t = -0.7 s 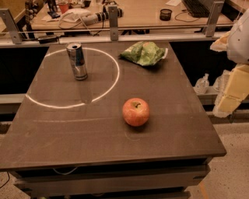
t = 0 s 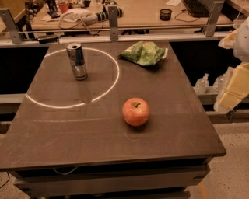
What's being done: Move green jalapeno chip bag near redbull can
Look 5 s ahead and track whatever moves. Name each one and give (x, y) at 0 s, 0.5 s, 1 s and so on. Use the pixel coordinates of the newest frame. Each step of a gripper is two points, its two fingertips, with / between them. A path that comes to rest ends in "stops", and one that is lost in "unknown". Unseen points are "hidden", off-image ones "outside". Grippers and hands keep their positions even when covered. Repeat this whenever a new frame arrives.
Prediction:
robot gripper: (219, 111)/(219, 44) (226, 104)/(230, 51) (233, 97)/(242, 58) (238, 87)/(247, 65) (238, 69)/(247, 66) (231, 69)/(240, 67) (214, 66)/(223, 65) (194, 62)/(203, 61) (179, 59)/(187, 58) (165, 59)/(173, 58) (153, 63)/(162, 61)

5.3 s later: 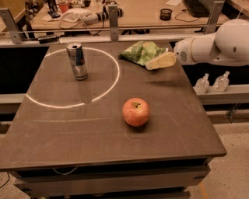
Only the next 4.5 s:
green jalapeno chip bag: (144, 54) (143, 53) (142, 52) (141, 48) (140, 47) (139, 48) (134, 50) (123, 57) (112, 65) (107, 70)
robot gripper: (147, 66)/(156, 63) (144, 69)/(152, 62) (144, 67)/(151, 58) (151, 57)/(152, 53) (156, 52)/(154, 50) (156, 50)/(154, 49) (153, 47)/(152, 45) (142, 47)/(142, 45) (131, 51)/(132, 49) (126, 56)/(127, 53)

